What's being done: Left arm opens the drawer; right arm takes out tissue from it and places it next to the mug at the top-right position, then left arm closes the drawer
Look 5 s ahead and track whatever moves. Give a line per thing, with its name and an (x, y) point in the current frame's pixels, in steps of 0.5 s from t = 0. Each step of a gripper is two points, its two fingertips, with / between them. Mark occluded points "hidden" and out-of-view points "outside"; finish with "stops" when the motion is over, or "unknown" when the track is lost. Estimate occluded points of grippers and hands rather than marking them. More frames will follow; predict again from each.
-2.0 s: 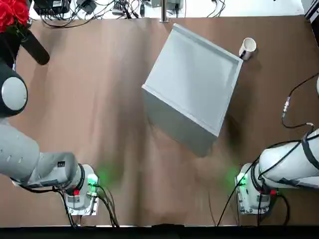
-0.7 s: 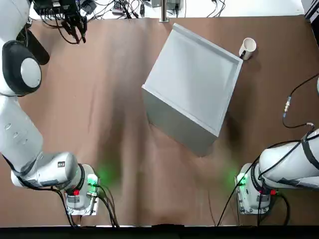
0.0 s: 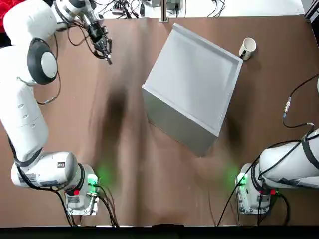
left gripper: (110, 64)/(112, 63) (138, 66)/(140, 64) (146, 70)/(148, 67) (153, 73)/(156, 69) (153, 78)/(159, 70) (153, 81)/(160, 72) stops

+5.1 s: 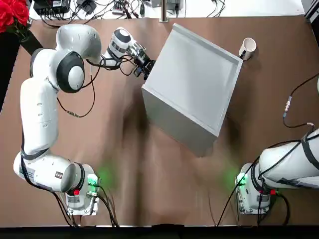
wooden drawer with gray front: hidden hidden hidden hidden (164, 72) (154, 64) (147, 60) (143, 58) stops
green and yellow tissue pack: hidden hidden hidden hidden hidden (158, 63) (152, 59) (148, 56) stops
left gripper: (154, 80)/(160, 72) (154, 79)/(159, 74) (155, 79)/(158, 75) (153, 79)/(155, 76) (144, 73)/(147, 70) (133, 65)/(135, 62) (124, 55)/(125, 52) (116, 46)/(118, 43) (106, 39)/(108, 35) (86, 29)/(90, 24) (66, 17)/(70, 12)
right gripper: outside outside outside outside outside outside outside outside outside (219, 9)/(236, 8) (194, 14)/(211, 16)

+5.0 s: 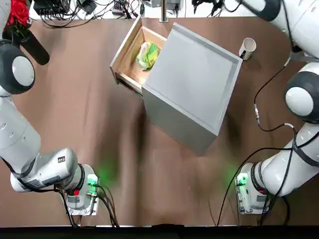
green and yellow tissue pack: (148, 56) (148, 56) (148, 56) (148, 56) (148, 56) (148, 56) (147, 57) (145, 52) (147, 41) (148, 31) (164, 19)
left gripper: (66, 17)/(70, 12) (55, 15)/(59, 11) (55, 15)/(59, 11) (55, 14)/(59, 11) (46, 12)/(51, 9) (46, 12)/(51, 9) (47, 12)/(52, 10) (51, 14)/(56, 11) (59, 17)/(63, 14) (67, 20)/(70, 18) (78, 25)/(81, 23)
right gripper: (194, 14)/(211, 16) (175, 18)/(192, 25) (157, 25)/(171, 36) (147, 29)/(161, 43) (141, 44)/(155, 54) (141, 51)/(154, 60) (142, 53)/(152, 60) (144, 49)/(150, 54) (145, 38)/(152, 42) (146, 27)/(153, 30) outside

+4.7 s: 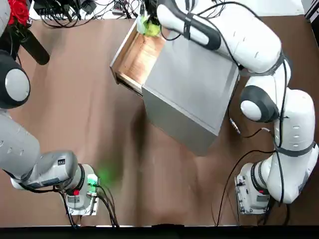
wooden drawer with gray front: (143, 58) (143, 58) (143, 58) (143, 58) (148, 61) (159, 67) (165, 71) hidden hidden hidden hidden
green and yellow tissue pack: (149, 26) (178, 13) (208, 0) (229, 6) (238, 18) (231, 36) (226, 46) stops
left gripper: (70, 21)/(73, 19) (85, 29)/(88, 27) (101, 37)/(103, 36) (114, 40)/(116, 39) (128, 45)/(130, 43) (139, 50)/(141, 48) (147, 53)/(149, 51) (152, 56)/(154, 54) (156, 58)/(158, 56) stops
right gripper: (147, 21)/(154, 25) outside outside outside (239, 12)/(245, 13) (232, 31)/(237, 31) (226, 43)/(231, 43) (224, 43)/(233, 45) (227, 37)/(238, 38) (240, 16)/(254, 15) outside

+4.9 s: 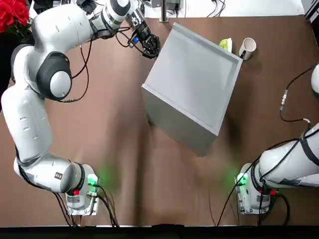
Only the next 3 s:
left gripper: (156, 60)/(158, 58) (156, 60)/(158, 58) (144, 49)/(146, 47) (126, 37)/(128, 35) (100, 23)/(102, 22) (83, 11)/(86, 10) outside

